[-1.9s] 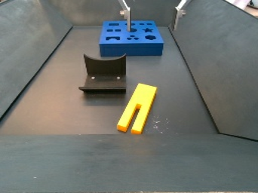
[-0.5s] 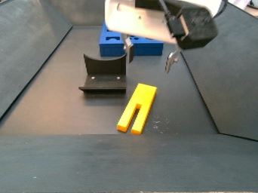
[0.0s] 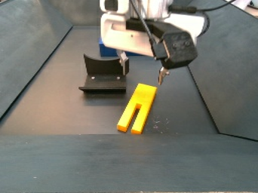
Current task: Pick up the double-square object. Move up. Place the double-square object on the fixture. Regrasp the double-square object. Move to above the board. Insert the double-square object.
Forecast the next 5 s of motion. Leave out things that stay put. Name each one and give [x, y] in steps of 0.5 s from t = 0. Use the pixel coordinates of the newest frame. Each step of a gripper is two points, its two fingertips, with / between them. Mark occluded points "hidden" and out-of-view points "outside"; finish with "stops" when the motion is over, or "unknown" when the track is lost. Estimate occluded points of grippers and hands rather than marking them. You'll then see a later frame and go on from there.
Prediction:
yellow two-pronged block: [138, 107] [138, 107] [138, 107] [137, 107] [136, 105] [139, 106] [139, 95] [139, 84] [139, 71] [141, 54] [138, 34]
gripper: [128, 73]/[158, 82] [131, 83]/[160, 91] [132, 90]/[160, 98] [139, 92]/[152, 95] [139, 90]/[151, 93] [141, 91]/[153, 94] [141, 81]/[154, 84] [141, 71]/[155, 74] [142, 57]/[157, 60] [144, 39]/[160, 42] [135, 21]/[152, 23]

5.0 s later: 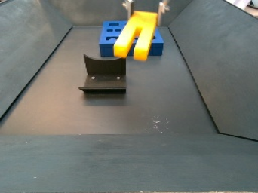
yellow two-pronged block: [138, 34] [133, 28] [127, 24] [120, 27] [115, 30] [111, 30] [109, 31] [108, 41] [107, 57] [107, 62] [107, 62]
gripper: [135, 21]/[152, 23] [126, 14]/[142, 15] [119, 13]/[135, 14] [113, 15]/[128, 16] [107, 14]/[121, 14] [102, 12]/[116, 12] [99, 10]/[114, 10] [100, 21]/[114, 21] [100, 38]/[113, 38] [100, 44]/[113, 44] [91, 39]/[120, 39]

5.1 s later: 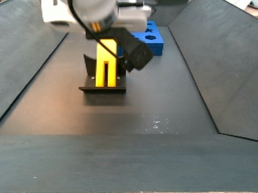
gripper: [91, 35]/[120, 35] [87, 15]/[119, 15] outside outside outside outside outside outside outside [84, 0]/outside [87, 23]/[119, 20]

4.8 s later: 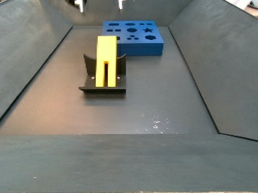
yellow two-pronged block: [106, 62] [106, 62] [106, 62] [101, 49] [96, 33] [92, 20] [88, 8] [85, 0] hidden hidden hidden
gripper: [86, 14]/[119, 11] [88, 33]/[119, 31] [91, 47]/[119, 45] [95, 37]/[109, 36] [89, 15]/[104, 15] outside outside outside outside outside outside

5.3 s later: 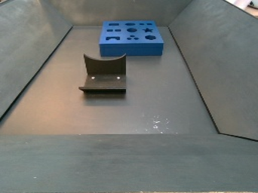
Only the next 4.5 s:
yellow two-pronged block: hidden hidden [121, 0] [118, 0] [112, 0] [110, 3] [111, 9] [112, 11] [115, 15] [117, 21]
gripper: outside outside outside outside outside outside outside outside outside [111, 12]/[121, 12]

